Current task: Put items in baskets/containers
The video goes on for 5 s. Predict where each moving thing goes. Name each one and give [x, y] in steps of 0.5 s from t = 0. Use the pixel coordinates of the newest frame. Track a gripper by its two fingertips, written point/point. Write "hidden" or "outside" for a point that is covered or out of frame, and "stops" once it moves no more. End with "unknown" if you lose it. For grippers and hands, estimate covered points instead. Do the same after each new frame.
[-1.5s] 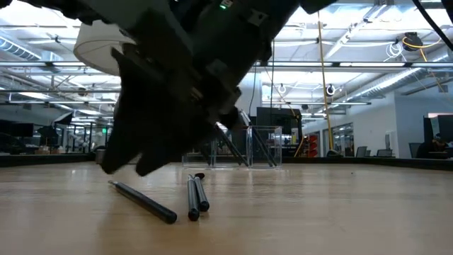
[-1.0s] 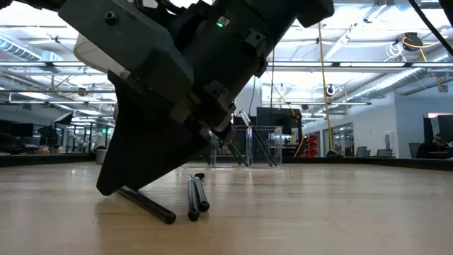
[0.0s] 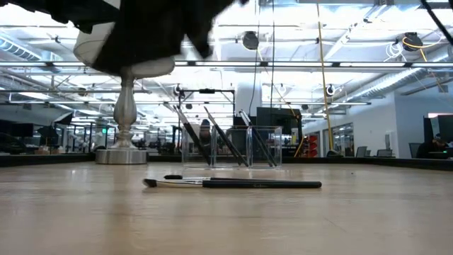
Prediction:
thin black fine-tipped makeup brush: hidden hidden hidden [224, 12] [202, 21] [186, 26] [179, 27] [179, 27] [179, 34] [178, 47] [175, 64]
robot's left gripper: [123, 17]/[122, 15] outside [106, 9]/[103, 9] outside outside [164, 4]/outside outside outside outside [168, 14]/[168, 14] [167, 42]/[167, 42]
robot's right gripper: [118, 85]/[119, 85] outside [223, 5]/[223, 5] outside [200, 1]/[200, 1] [180, 8]/[180, 8] [177, 11]/[177, 11] [178, 12]/[178, 12] [178, 14]/[178, 14] [183, 25]/[185, 26] outside

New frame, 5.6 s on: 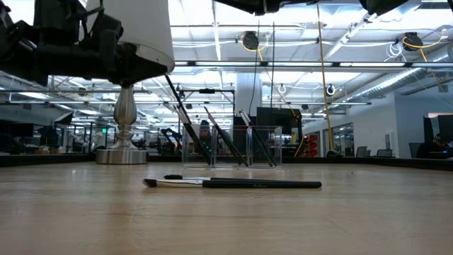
thin black fine-tipped makeup brush: [174, 91] [188, 107] [192, 120] [195, 130] [195, 132] [191, 135] stops
robot's left gripper: [166, 69]/[166, 69] [181, 84]/[181, 84] [190, 102]/[190, 102] [191, 109]/[191, 109] [190, 112]/[190, 111] [189, 115]/[190, 114] [180, 73]/[179, 72] [134, 20]/[130, 19] [116, 34]/[116, 34] [117, 29]/[116, 29] [118, 22]/[117, 22]
robot's right gripper: outside outside outside outside outside outside outside/[203, 1] [201, 2]/[204, 6] [201, 5]/[203, 9] [205, 24]/[205, 25] [189, 46]/[189, 46]

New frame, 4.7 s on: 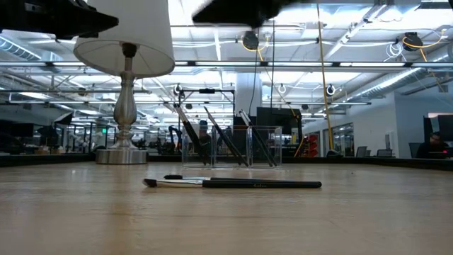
black spoolie brush with bent tip: [231, 180] [231, 180] [231, 180] [232, 180] [234, 157] [212, 63] [216, 45] [220, 26] [215, 34] [211, 41] [208, 43]
robot's left gripper: [118, 24]/[117, 24] [119, 22]/[117, 22] [119, 22]/[117, 22] [119, 22]/[117, 22] [119, 22]/[117, 22] [119, 23]/[117, 22] [119, 23]/[117, 22] [130, 11]/[127, 9] [158, 18]/[149, 9] [184, 19]/[175, 7] [183, 11]/[179, 7]
robot's right gripper: [200, 18]/[200, 18] [179, 94]/[179, 94] [172, 137]/[181, 138] [214, 186]/[222, 181] [226, 192]/[226, 192] [186, 52]/[186, 52] outside [214, 2]/[214, 3] [197, 12]/[197, 12] [197, 17]/[197, 17] [197, 17]/[197, 17]

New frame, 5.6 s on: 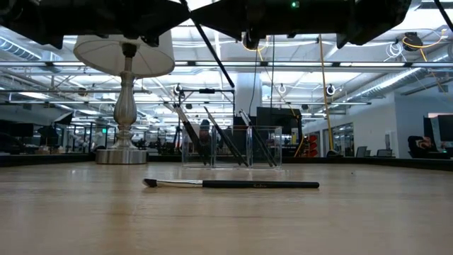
black spoolie brush with bent tip: [207, 42] [207, 45] [168, 33] [202, 92] [236, 152] [249, 176] [249, 176] [245, 175] stops
robot's left gripper: [189, 16]/[187, 12] [189, 9]/[187, 7] [199, 18]/[199, 18] [200, 21]/[200, 21] [197, 28]/[197, 28] [145, 14]/[141, 12] [138, 11]/[134, 9] [138, 12]/[134, 10] [138, 12]/[134, 10] [138, 12]/[134, 10] [136, 17]/[132, 15]
robot's right gripper: [197, 14]/[197, 14] [197, 14]/[197, 14] [197, 21]/[197, 21] [197, 25]/[198, 26] [195, 20]/[199, 28] [231, 36]/[229, 45] [264, 124]/[262, 126] [277, 177]/[276, 172] [276, 158]/[275, 155] [223, 125]/[223, 124] [246, 178]/[243, 171]

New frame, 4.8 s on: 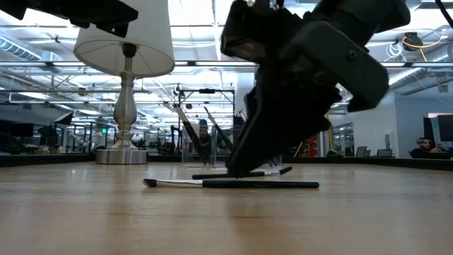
black blending brush with silver ferrule: [231, 184] [231, 184] [232, 157] [229, 31] [214, 3] [207, 3] [203, 3] [198, 4] [196, 7] [197, 15] [201, 30]
robot's left gripper: [136, 17]/[132, 15] [137, 15]/[133, 13] [137, 16]/[133, 13] [132, 12]/[127, 10] outside outside outside outside outside outside outside
robot's right gripper: [234, 165]/[232, 161] [261, 193]/[257, 185] [260, 195]/[260, 195] [226, 53]/[226, 53] outside outside outside outside outside [207, 10]/[209, 12] outside

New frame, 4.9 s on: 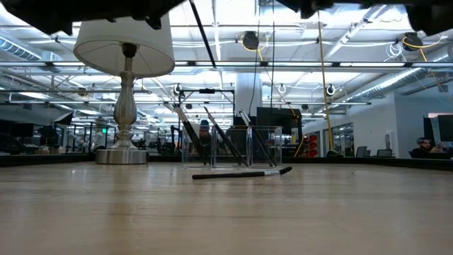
black spoolie brush with bent tip: [242, 174] [242, 174] [242, 174] [242, 174] [242, 174] [242, 174] [242, 174] [242, 174] [242, 174] [247, 175] [254, 176]
black blending brush with silver ferrule: [199, 23] [211, 60] [222, 96] [229, 102] [228, 110] [226, 133] stops
robot's left gripper: outside [218, 49]/[218, 48] [220, 77]/[220, 76] [228, 82]/[229, 82] [227, 93]/[228, 92] [225, 93]/[229, 92] [193, 21]/[197, 21] outside [126, 9]/[127, 9] stops
robot's right gripper: outside outside outside outside outside outside outside [223, 44]/[223, 45] [178, 141]/[178, 141] [204, 163]/[204, 163] [215, 176]/[215, 176]

